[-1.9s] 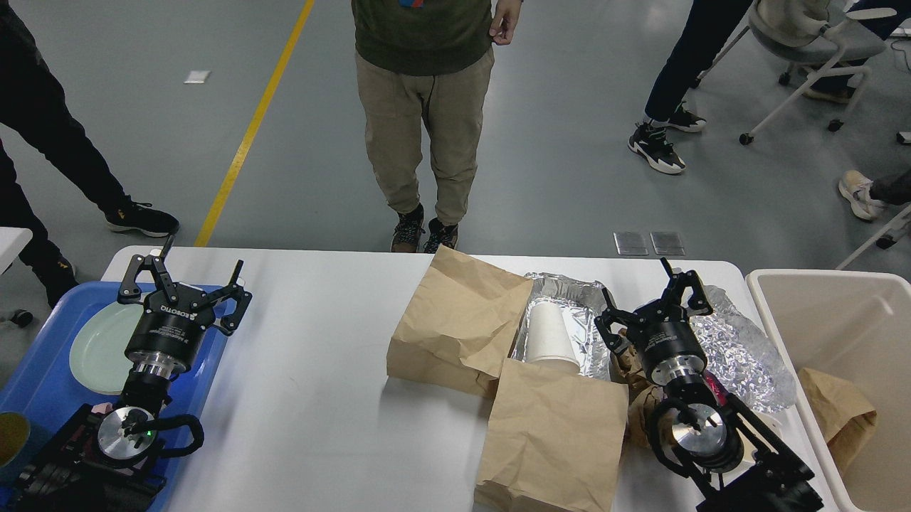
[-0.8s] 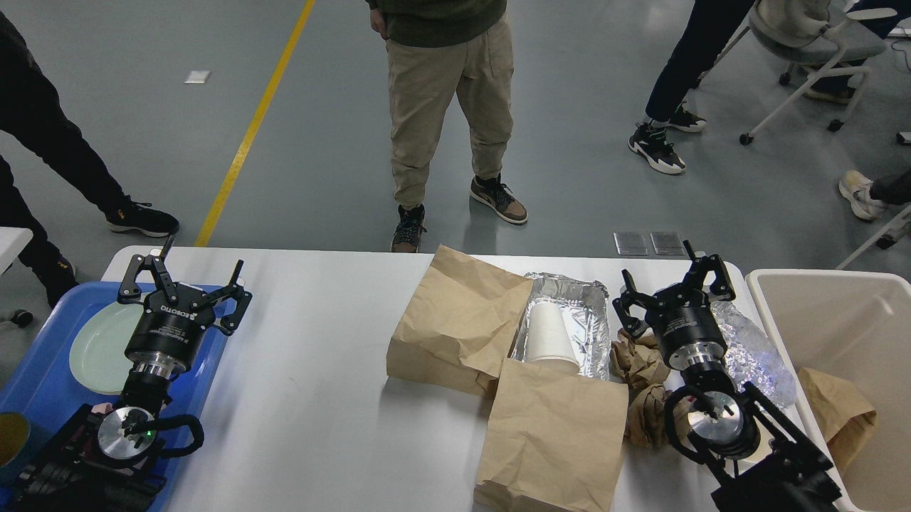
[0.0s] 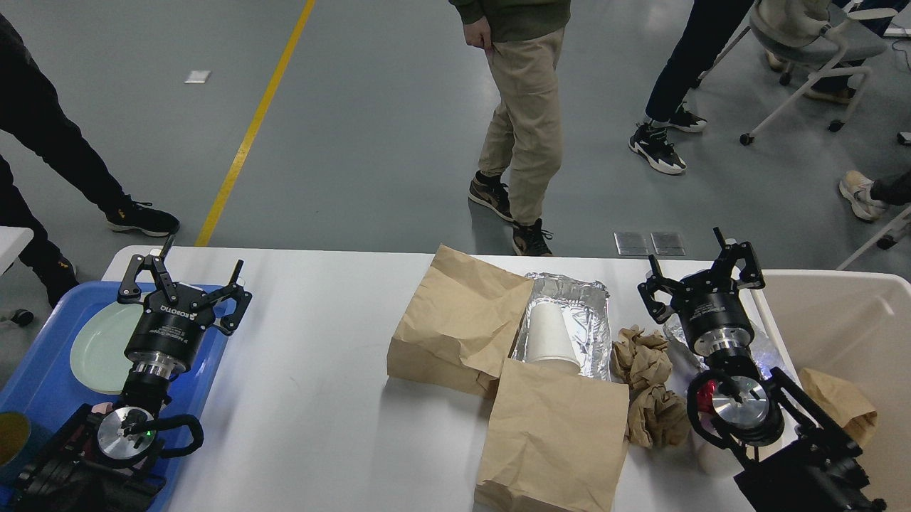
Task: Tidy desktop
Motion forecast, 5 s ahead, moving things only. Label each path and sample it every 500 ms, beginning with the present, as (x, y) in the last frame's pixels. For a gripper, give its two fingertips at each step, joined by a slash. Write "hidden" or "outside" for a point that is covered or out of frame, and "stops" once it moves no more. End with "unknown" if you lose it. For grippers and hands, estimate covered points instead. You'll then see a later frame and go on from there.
flat brown paper bag: (552, 438) (552, 438) (552, 438) (552, 438) (552, 438) (552, 438) (552, 438) (552, 438) (552, 438) (556, 446) (560, 454)
robot's right gripper: (715, 221)/(656, 247) (699, 220)/(643, 249) (742, 198)/(689, 237) (660, 193)/(688, 234) (662, 258)/(736, 266) (643, 331)/(727, 333) (591, 347)/(672, 350) (484, 407)/(561, 406) (467, 424)/(532, 430) (485, 436)/(538, 445) (518, 473)/(518, 473)

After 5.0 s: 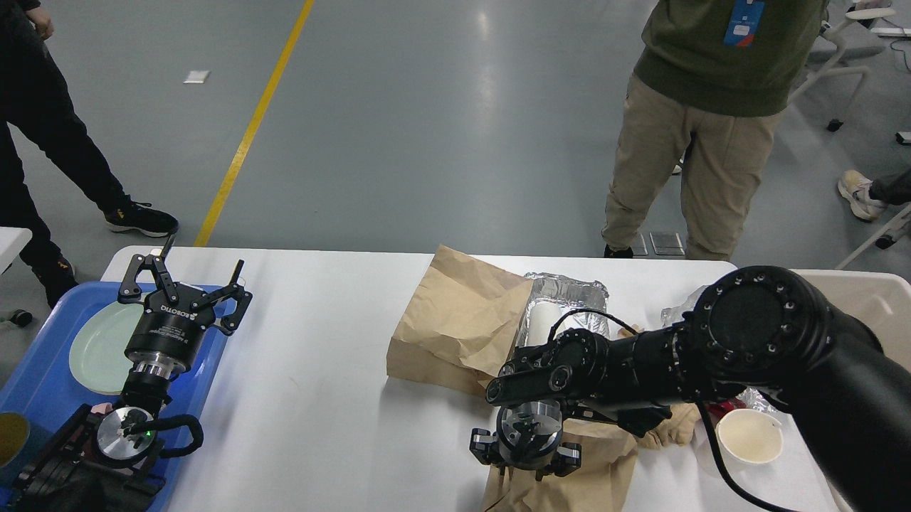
flat brown paper bag: (561, 455) (547, 458) (544, 447) (603, 400) (742, 342) (781, 330) (844, 362) (879, 393) (878, 417) (877, 431) (865, 445)
robot's right gripper: (518, 476)/(518, 476) (499, 479)/(499, 479) (507, 460)/(507, 460) (571, 386)/(571, 386) (702, 317)/(702, 317) (757, 294)/(757, 294) (888, 303)/(888, 303) (900, 360)/(900, 360) (877, 416)/(877, 416) (845, 419)/(903, 457) (845, 421)/(906, 460)

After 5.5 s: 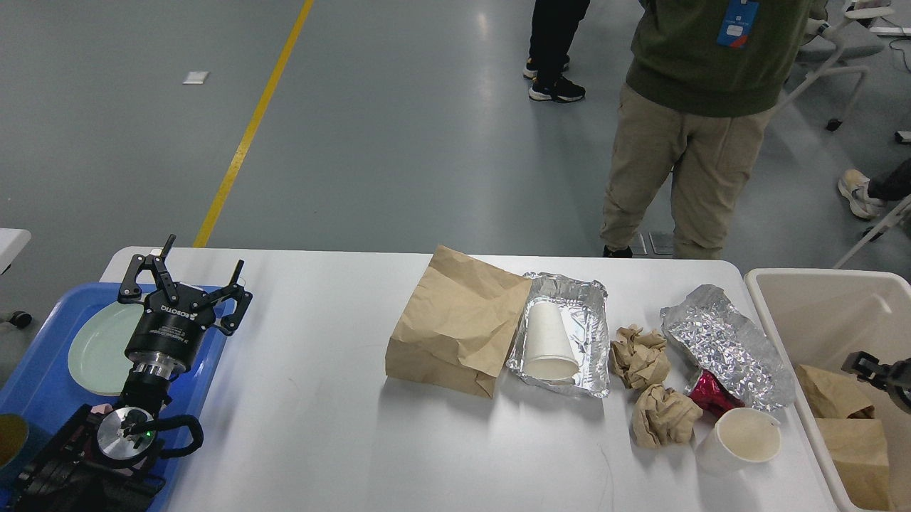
puffy brown paper bag: (457, 323) (457, 323) (457, 323) (457, 323) (457, 323) (457, 323) (457, 323) (449, 319) (453, 326) (499, 302) (547, 278)
robot's right gripper: (865, 380)/outside (782, 300)/(864, 318) (661, 329)/(749, 335) (640, 302)/(725, 309) (482, 269)/(551, 282) (459, 319)/(509, 350) (468, 342)/(512, 375) (462, 352)/(472, 362) (463, 367)/(463, 367) (451, 367)/(451, 367) (501, 314)/(501, 314)

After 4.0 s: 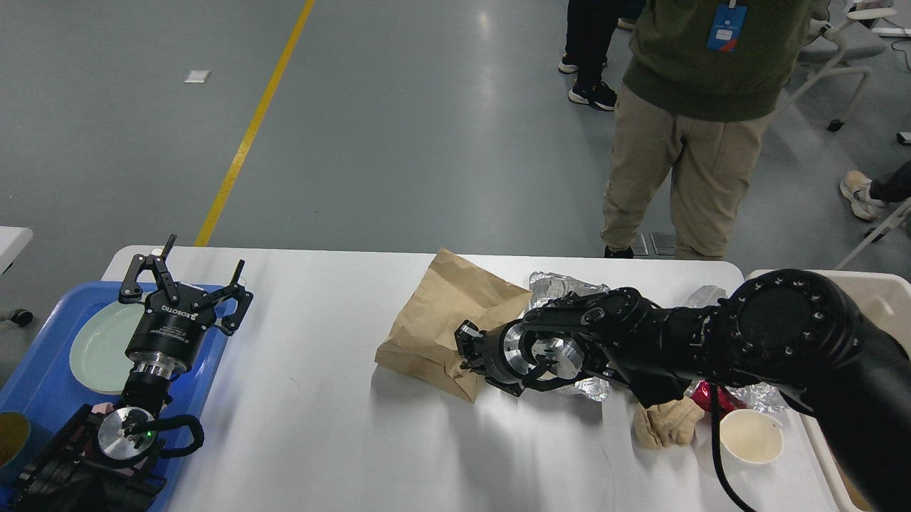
puffy brown paper bag: (453, 326) (500, 302) (548, 278) (706, 264) (822, 248) (904, 335) (893, 400) (866, 408) (856, 414) (846, 419) (843, 422)
robot's right gripper: (463, 367)/(463, 367) (450, 366)/(450, 366) (504, 313)/(504, 313) (721, 295)/(721, 295) (847, 286)/(847, 286) outside outside (888, 460)/(888, 460) (864, 438)/outside (868, 434)/outside (856, 375)/outside

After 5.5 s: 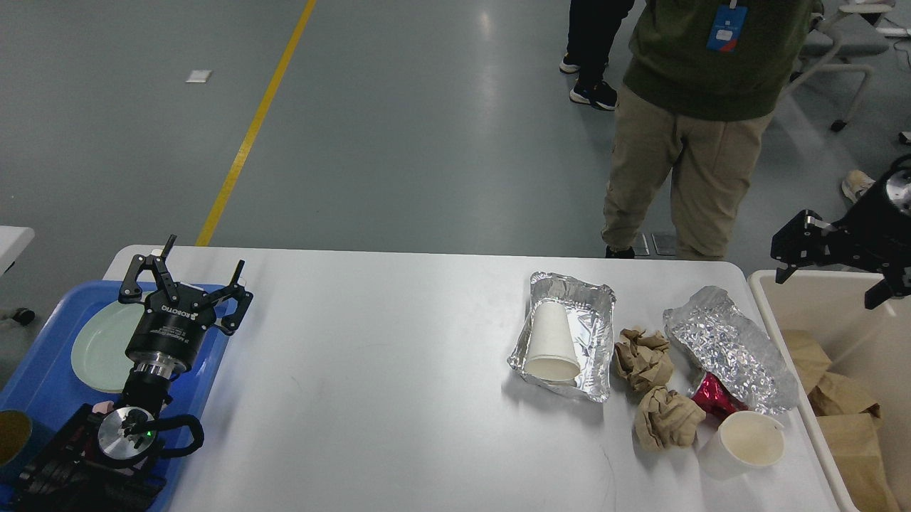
robot's right gripper: (779, 283)/(860, 305) (678, 295)/(763, 302) (639, 291)/(723, 292) (535, 339)/(601, 339) (529, 393)/(573, 363) (517, 408)/(552, 371) (517, 407)/(552, 370) (523, 406)/(560, 366) (567, 337)/(628, 305) (609, 264)/(699, 261) (600, 286)/(675, 287)

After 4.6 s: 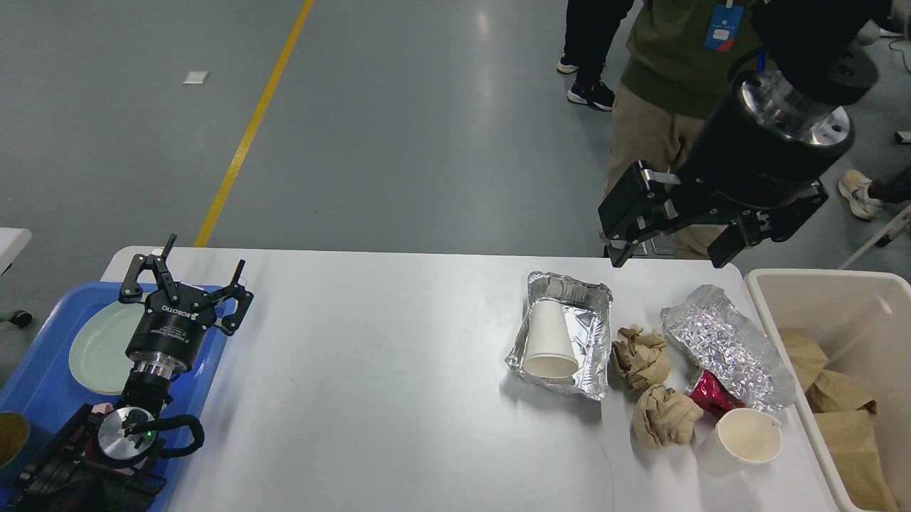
aluminum foil tray: (562, 336) (562, 336) (562, 336) (562, 336) (562, 336) (562, 338) (563, 339) (580, 334) (585, 302) (711, 308) (805, 297)
white paper cup: (549, 341) (549, 341) (549, 341) (549, 341) (549, 342) (549, 344) (549, 344) hidden hidden (710, 306) (793, 289)
robot's right gripper: (611, 264)/(702, 262) (584, 294)/(651, 296) (568, 396)/(605, 354) (524, 419)/(553, 375) (522, 412)/(548, 374) (529, 413)/(550, 384) (542, 397)/(542, 397) (542, 397)/(542, 397) (541, 348)/(541, 348) (643, 344)/(643, 344) (709, 306)/(709, 306)

